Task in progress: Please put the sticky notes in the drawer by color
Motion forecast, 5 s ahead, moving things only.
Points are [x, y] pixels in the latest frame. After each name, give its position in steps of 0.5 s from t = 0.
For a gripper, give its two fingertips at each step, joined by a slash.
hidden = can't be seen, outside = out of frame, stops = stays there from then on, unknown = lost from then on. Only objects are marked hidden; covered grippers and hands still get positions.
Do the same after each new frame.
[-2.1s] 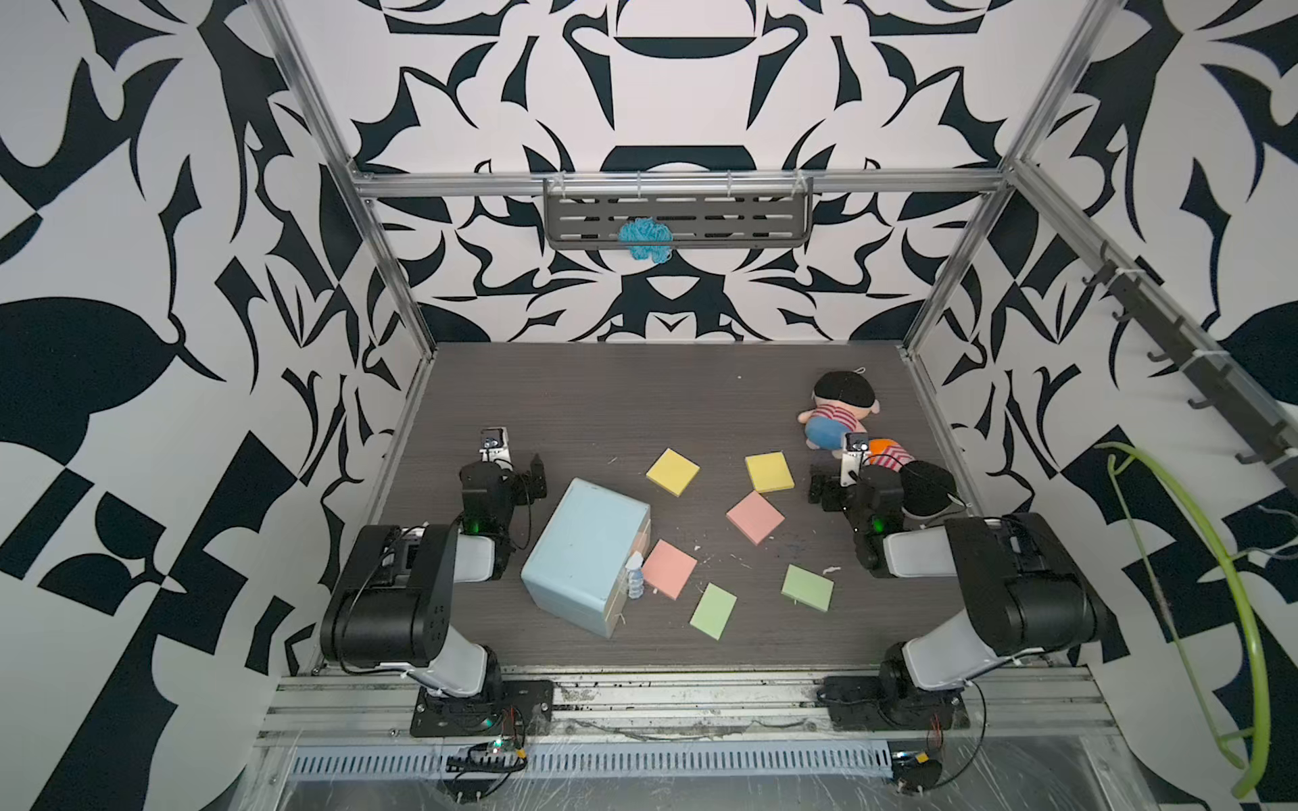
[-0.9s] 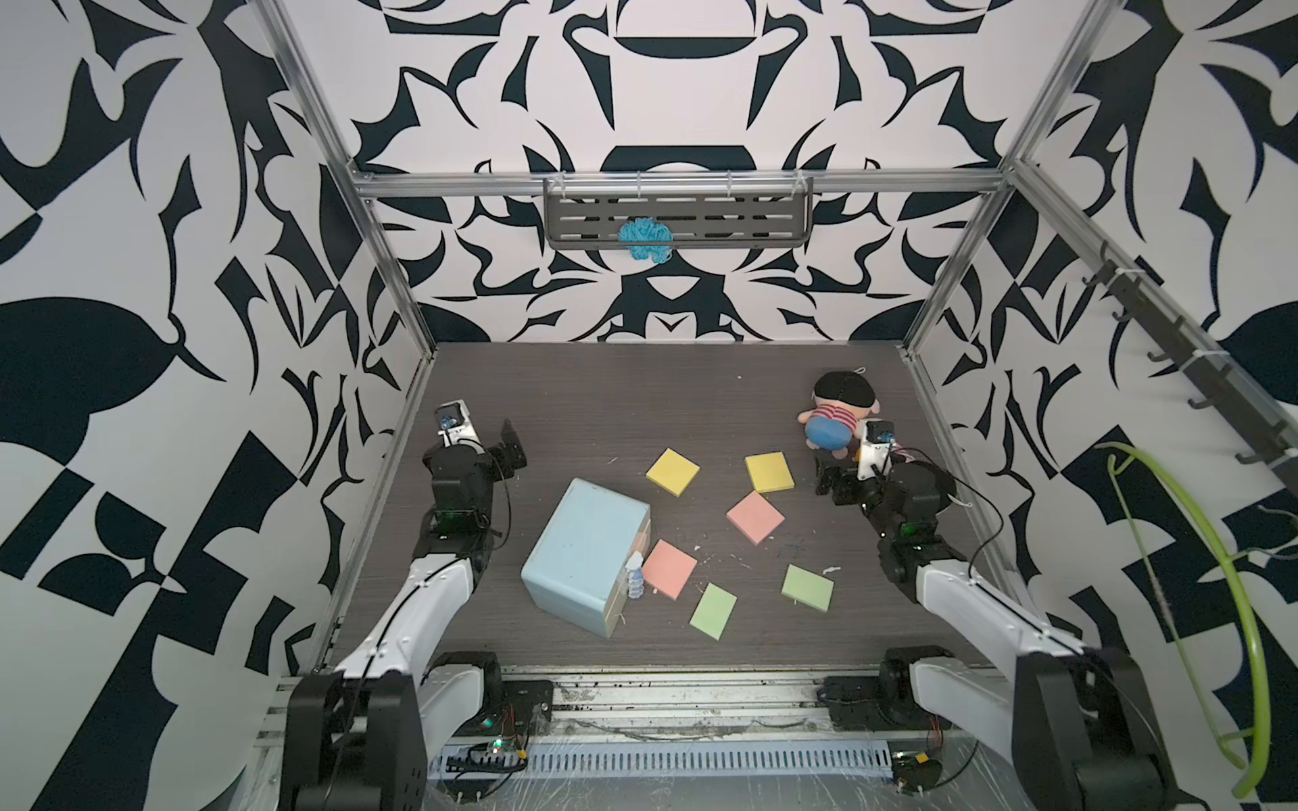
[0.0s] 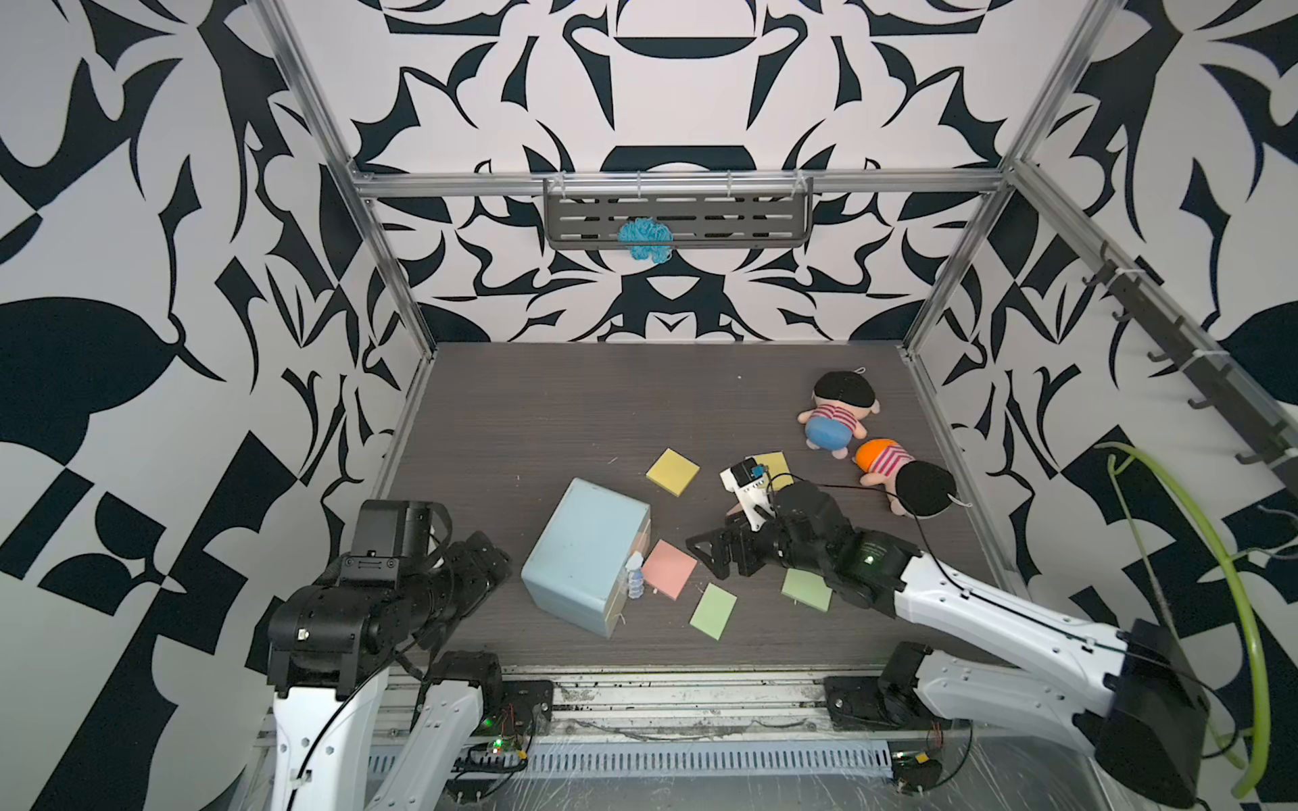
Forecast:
light blue drawer box: [586, 556] [586, 556] [593, 543] [604, 518] [601, 489] [599, 450] [602, 432] stops
cream drawer with blue knob: [604, 551] [604, 551] [609, 543] [616, 522] [611, 493] [608, 454] [610, 436] [610, 436] [611, 436] [615, 441] [624, 453]
left gripper: [507, 562]/[483, 535] [524, 623]/[554, 571] [545, 582]/[561, 530] [546, 544]/[563, 496] [542, 508]/[561, 466] [543, 464]/[563, 427] [549, 447]/[571, 414] [551, 457]/[576, 427] stops
right gripper: [688, 543]/[714, 537] [679, 537]/[705, 529] [675, 533]/[699, 524] [659, 528]/[679, 514] [638, 498]/[657, 482] [638, 454]/[655, 439] [637, 447]/[654, 433] [619, 467]/[639, 451] [616, 453]/[631, 442] [625, 459]/[635, 453] [644, 481]/[652, 474]

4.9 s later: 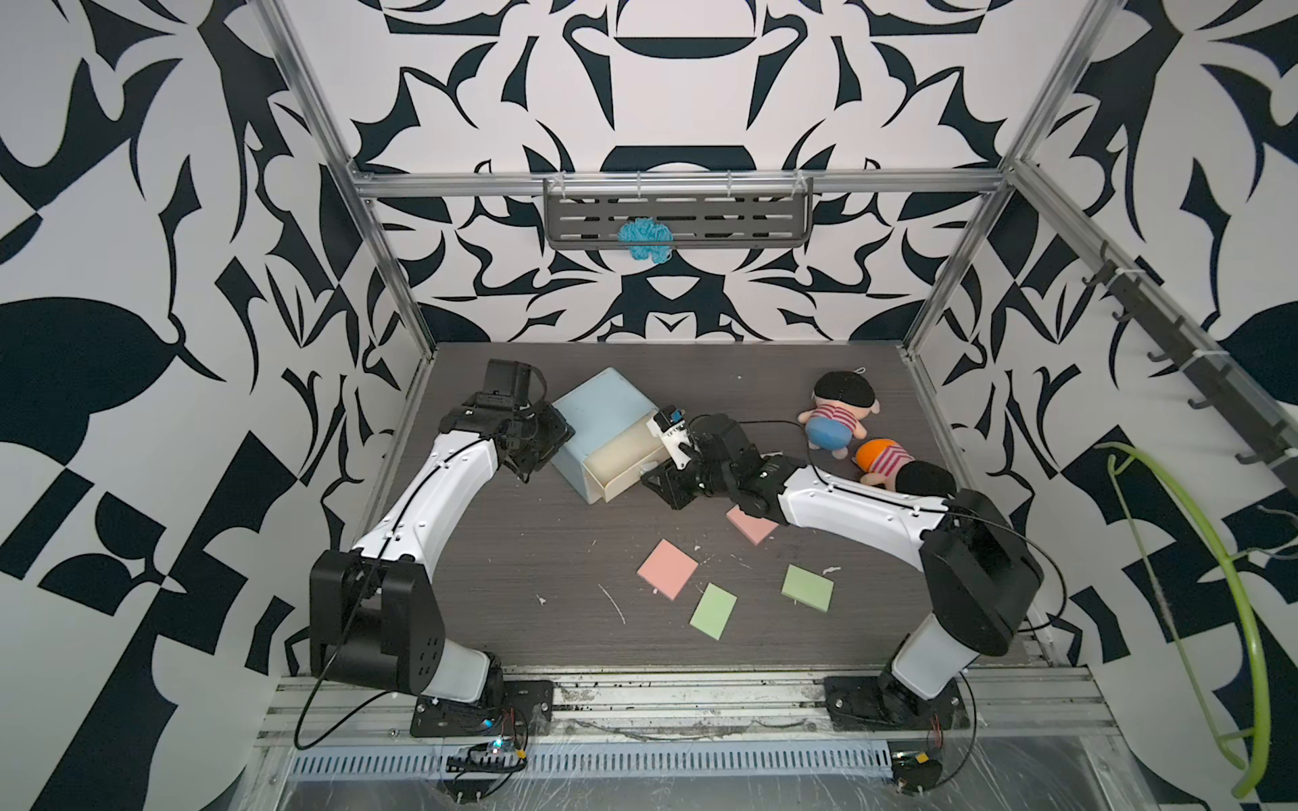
left gripper: [550, 460]/[574, 432] [550, 460]/[574, 432] [554, 453]/[580, 425] [592, 458]/[605, 428] [611, 466]/[619, 436] [613, 467]/[623, 437] [616, 470]/[626, 441] stops
right gripper: [643, 478]/[651, 472] [646, 489]/[656, 481] [706, 476]/[722, 465] [740, 478]/[763, 458] [747, 487]/[776, 461] [752, 489]/[780, 468] [752, 489]/[777, 468] [752, 484]/[772, 465] stops

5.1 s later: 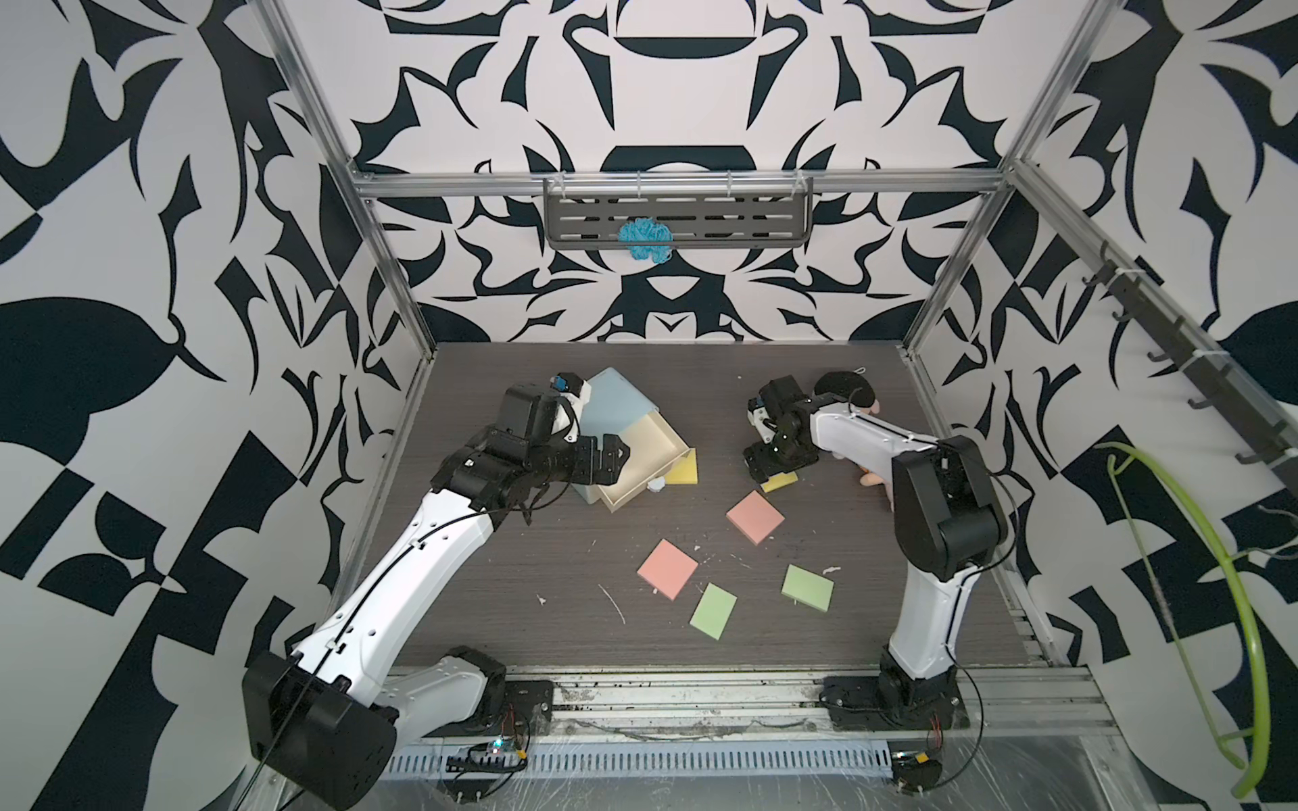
yellow sticky note pad: [775, 472] [749, 439] [681, 423] [644, 441] [643, 450] stops
left gripper: [617, 476]/[629, 446] [613, 481]/[625, 450] [599, 505]/[612, 468] [585, 529]/[604, 486] [589, 529]/[609, 487] stops
right gripper: [763, 481]/[769, 464] [738, 450]/[742, 434] [675, 438]/[676, 422] [638, 454]/[640, 438] [646, 455]/[648, 432] [687, 434]/[693, 416] [688, 425]/[696, 414] [678, 436]/[688, 425] [687, 450]/[698, 437] [688, 471]/[696, 454] [681, 502]/[677, 480]

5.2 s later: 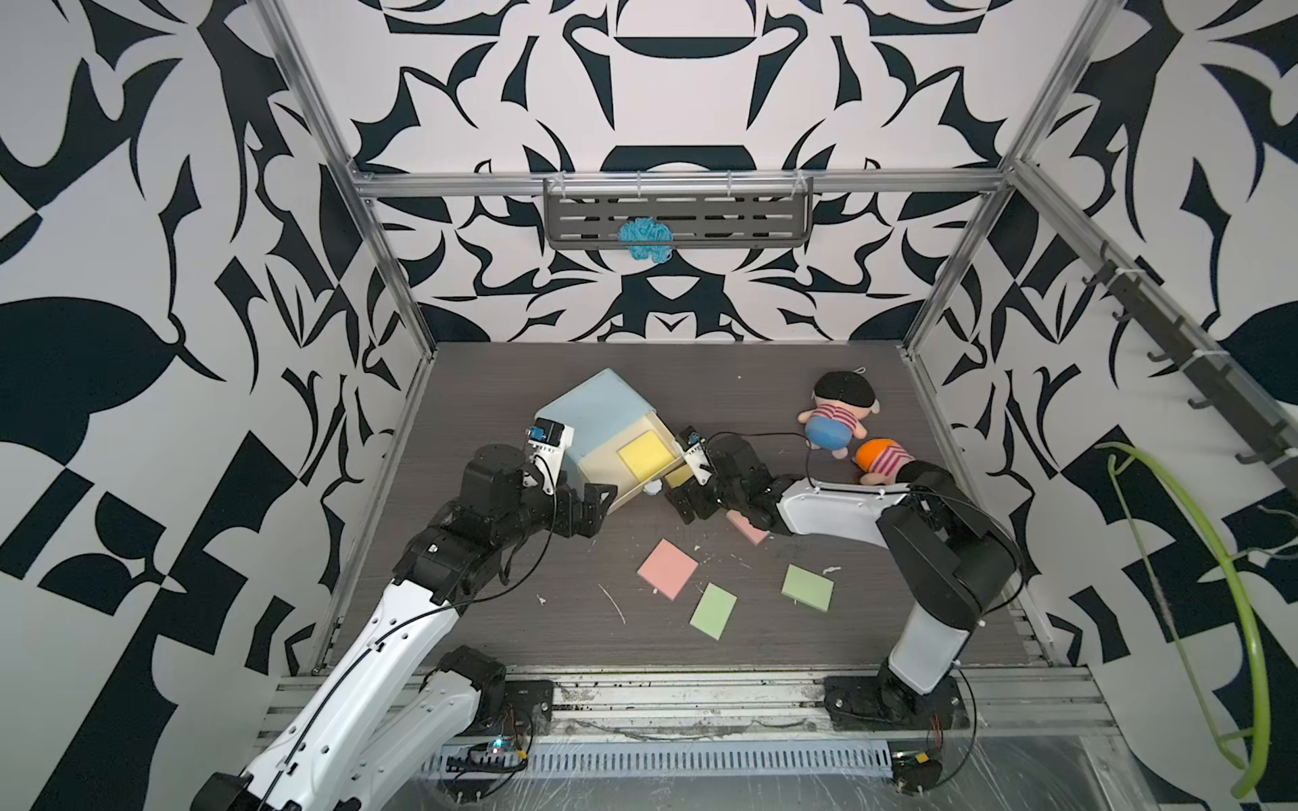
yellow sticky note pad: [692, 485] [692, 485] [692, 485] [692, 487] [702, 498] stops
right gripper: [677, 515]/[669, 491] [684, 509]/[669, 483] [706, 444]/[712, 430] [681, 460]/[681, 442] [690, 472]/[693, 456] [705, 498]/[699, 480] [708, 527]/[688, 503] [708, 529]/[685, 504] [715, 528]/[695, 503] [713, 538]/[696, 513] [707, 538]/[689, 512]

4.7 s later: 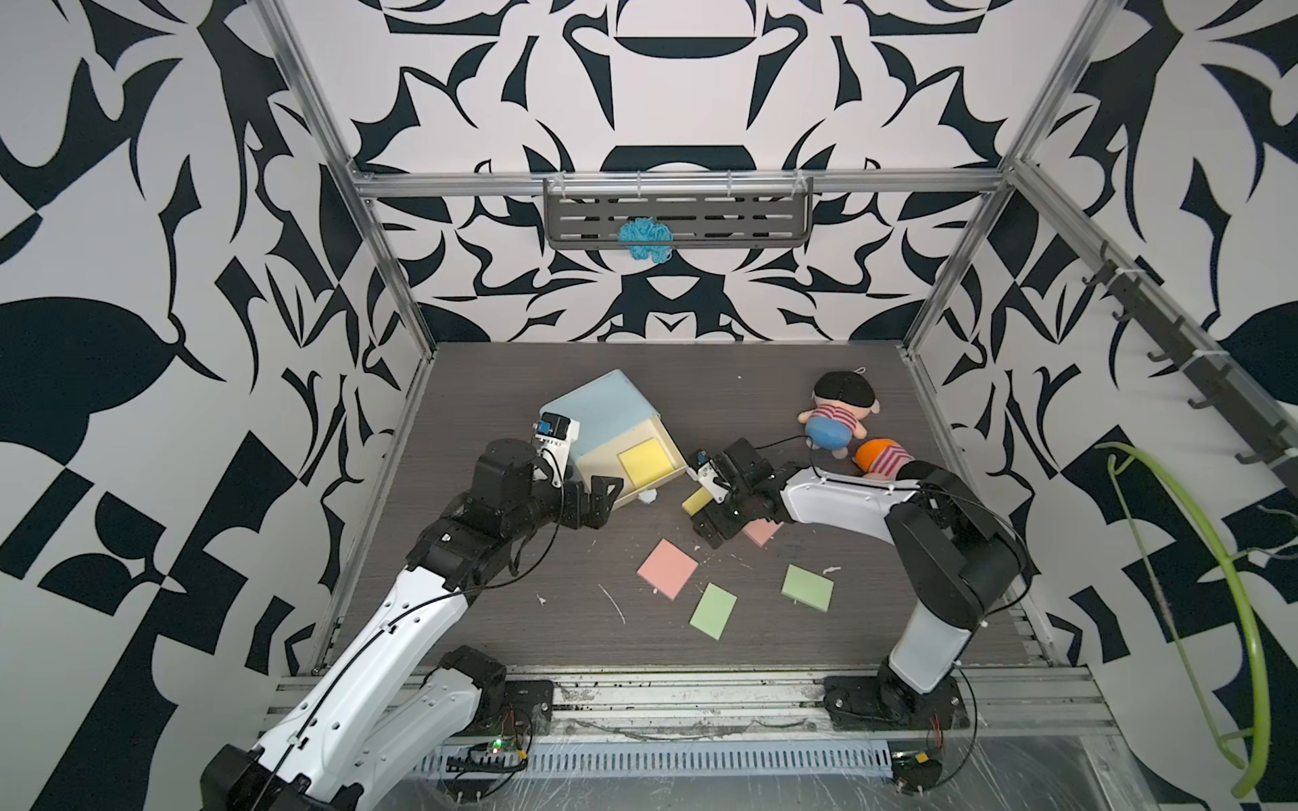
yellow sticky note pad: [706, 503] [704, 501] [704, 501] [704, 500] [706, 498] [706, 497] [710, 475] [684, 441] [619, 465] [601, 469] [608, 474]
left gripper: [604, 521]/[625, 478] [602, 521]/[622, 478] [602, 521]/[621, 478] [602, 521]/[621, 478] [602, 521]/[621, 478] [602, 521]/[621, 478] [600, 520]/[618, 477] [589, 527]/[607, 481] [576, 542]/[596, 494] [574, 547]/[594, 498] [579, 535]/[594, 488]
right gripper: [710, 543]/[692, 519] [706, 535]/[688, 509] [704, 530]/[689, 507] [704, 529]/[690, 506] [704, 529]/[692, 504] [705, 527]/[693, 503] [710, 507]/[699, 483] [687, 477]/[677, 453] [624, 498]/[611, 475] [606, 500]/[591, 478] [623, 506]/[605, 476]

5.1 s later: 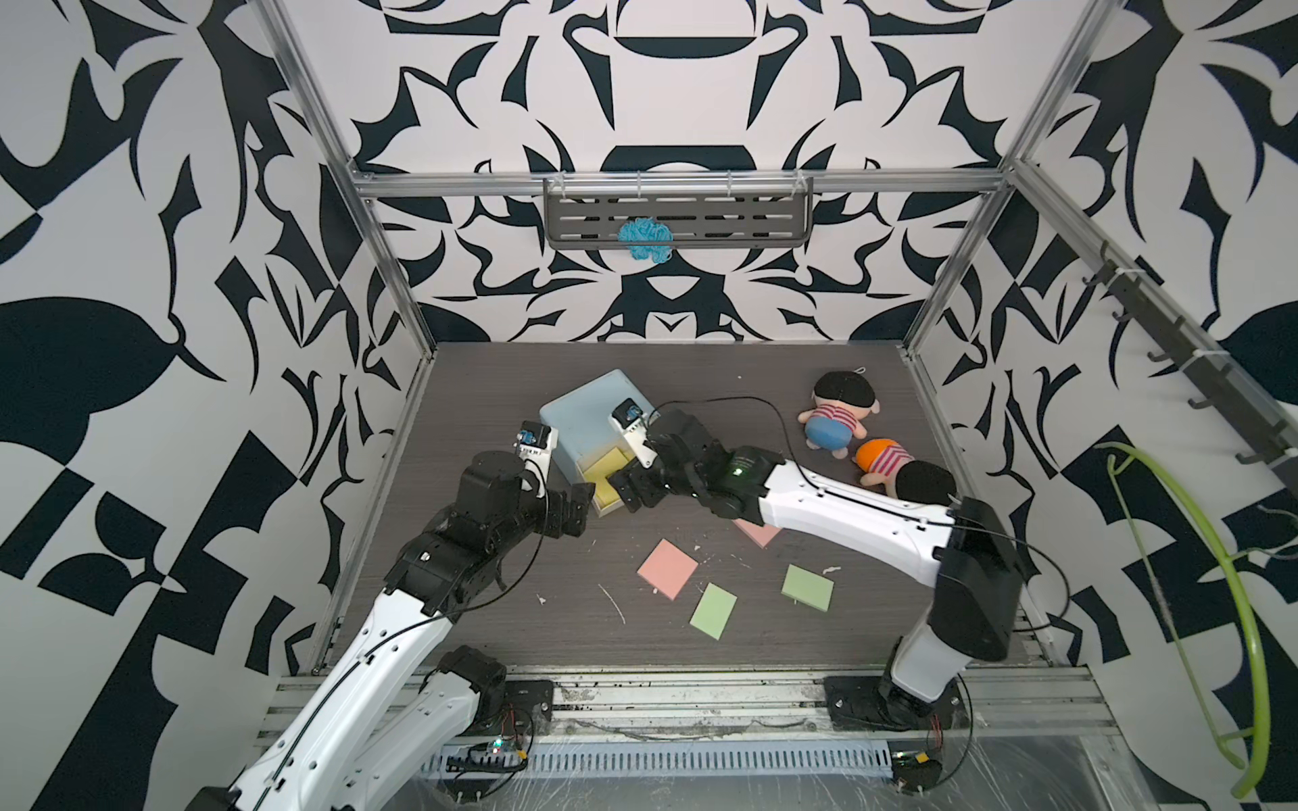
cream drawer with blue knob: [631, 466] [630, 466] [629, 466] [629, 466] [625, 465] [622, 460] [616, 449] [609, 437] stops
left gripper: [580, 531]/[594, 485] [562, 505]/[588, 454] [550, 487]/[584, 433] stops
right gripper: [629, 509]/[610, 476] [647, 530]/[634, 506] [658, 539]/[648, 522] [647, 517]/[637, 503] [643, 512]/[633, 498] [641, 504]/[631, 489] [633, 485]/[623, 470] [616, 466]/[607, 451] [624, 483]/[614, 467] stops

